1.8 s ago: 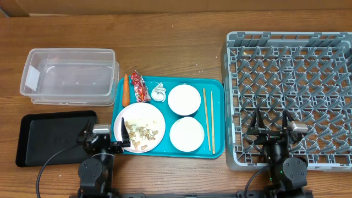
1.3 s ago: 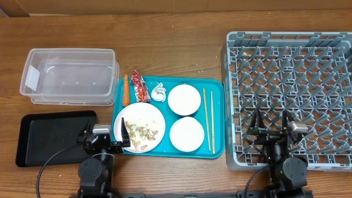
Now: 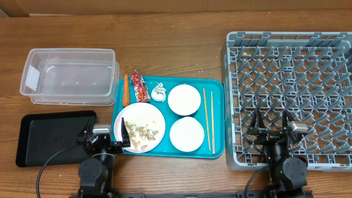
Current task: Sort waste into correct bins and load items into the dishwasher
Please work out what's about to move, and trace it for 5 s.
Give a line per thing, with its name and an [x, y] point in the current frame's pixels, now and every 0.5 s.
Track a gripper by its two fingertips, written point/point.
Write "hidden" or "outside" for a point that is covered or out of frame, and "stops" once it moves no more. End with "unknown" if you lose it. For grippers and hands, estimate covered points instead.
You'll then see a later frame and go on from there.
robot's left gripper: [91, 119]/[122, 119] [91, 119]/[122, 119] [91, 119]/[122, 119] [91, 119]/[122, 119] [91, 119]/[122, 119] [91, 119]/[122, 119] [101, 112]/[132, 117] [103, 98]/[138, 114] [132, 77]/[156, 87] [167, 111]/[191, 122] [173, 120]/[185, 124]
robot's right gripper: [257, 109]/[284, 111] [257, 109]/[284, 111] [257, 109]/[284, 111] [257, 109]/[284, 111] [257, 109]/[284, 111] [257, 109]/[284, 111] [251, 110]/[278, 110] [253, 113]/[282, 107] [242, 105]/[271, 102] [247, 98]/[275, 104] [252, 100]/[279, 111]

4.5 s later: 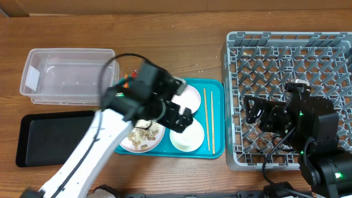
white cup: [187, 133] [187, 131] [190, 118] [203, 87] [216, 95] [215, 95] [274, 102] hidden hidden hidden [271, 117]
robot's left gripper: [167, 111]/[191, 122] [173, 120]/[185, 124] [181, 119]/[181, 119] [194, 82]/[194, 82] [212, 93]/[212, 93] [211, 90]/[214, 95] [203, 84]/[208, 88] [203, 84]/[208, 88] [202, 84]/[208, 88] [202, 84]/[208, 88] [198, 87]/[211, 94]
robot's right gripper: [247, 98]/[275, 104] [252, 100]/[279, 111] [253, 100]/[279, 111] [229, 99]/[252, 94] [215, 111]/[225, 96] [217, 111]/[225, 99] [268, 114]/[286, 121] [287, 123]/[304, 136] [283, 112]/[299, 124] [271, 112]/[293, 127] [282, 98]/[306, 115]

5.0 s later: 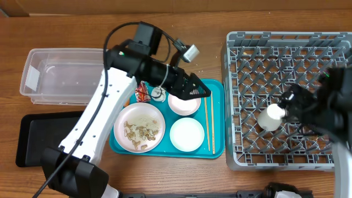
pink bowl: [184, 100] [184, 100] [185, 99] [190, 92] [199, 74] [212, 81] [226, 87] [265, 72] [306, 55] [299, 60] [291, 67]
robot's left gripper: [198, 87]/[211, 94] [171, 85]/[193, 93] [167, 89]/[179, 93] [173, 91]/[173, 91] [183, 67]/[183, 67] [199, 81]/[199, 81] [209, 86]/[209, 86] [196, 65]/[224, 77] [178, 56]/[208, 66] [173, 62]/[204, 72] [173, 62]/[203, 72]
robot's right gripper: [282, 98]/[306, 115] [281, 102]/[308, 120] [280, 103]/[307, 121] [280, 104]/[307, 122] [270, 103]/[296, 117] [245, 97]/[262, 102] [240, 95]/[248, 98] [262, 92]/[262, 92] [328, 68]/[328, 68] [311, 68]/[311, 68] [290, 73]/[303, 71]

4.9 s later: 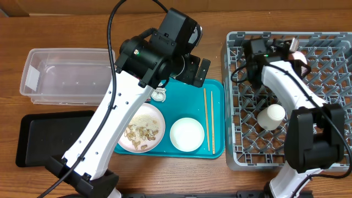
pink bowl: [295, 63] [277, 78] hidden [270, 78] [270, 78] [270, 78] hidden hidden hidden [270, 78] [269, 80]
white bowl: [187, 134] [187, 134] [187, 134] [187, 134] [189, 132] [189, 129] [207, 90] [219, 91] [273, 68] [325, 57] [316, 66]
robot's left gripper: [173, 62]/[204, 72] [167, 65]/[197, 76] [153, 85]/[181, 93] [173, 114]/[187, 121] [173, 120]/[181, 124] [174, 121]/[174, 121] [190, 85]/[190, 85] [201, 85]/[204, 86] [177, 83]/[204, 88] [172, 83]/[199, 89] [172, 83]/[198, 90]
robot's right gripper: [300, 72]/[309, 71] [272, 76]/[291, 74] [262, 72]/[295, 82] [259, 95]/[289, 107] [258, 95]/[288, 108] [255, 98]/[282, 109] [225, 101]/[243, 105] [232, 96]/[233, 97] [303, 78]/[303, 78] [343, 72]/[343, 72] [328, 75]/[330, 76]

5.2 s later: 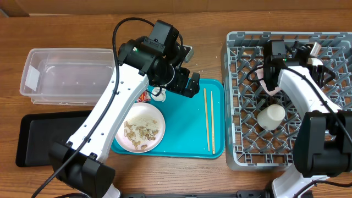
white bowl: [312, 70] [304, 72] [304, 72] hidden [287, 81] hidden hidden [287, 81] stops
wooden chopstick: [207, 119] [207, 119] [207, 119] [207, 119] [207, 119] [207, 119] [207, 119] [208, 116] [213, 109] [217, 101] [219, 97]
robot's left gripper: [172, 83]/[198, 90] [172, 83]/[198, 90] [172, 84]/[198, 91] [160, 84]/[187, 89] [132, 90]/[162, 93] [145, 106]/[171, 107] [127, 85]/[157, 84] [122, 81]/[153, 80] stops
robot's right gripper: [319, 75]/[335, 78] [309, 76]/[327, 78] [306, 62]/[331, 68] [273, 67]/[305, 73] [239, 97]/[270, 97] [227, 101]/[249, 101] [200, 116]/[213, 116] [200, 116]/[208, 116] [205, 118]/[205, 118] [208, 100]/[208, 100] [230, 95]/[230, 95]

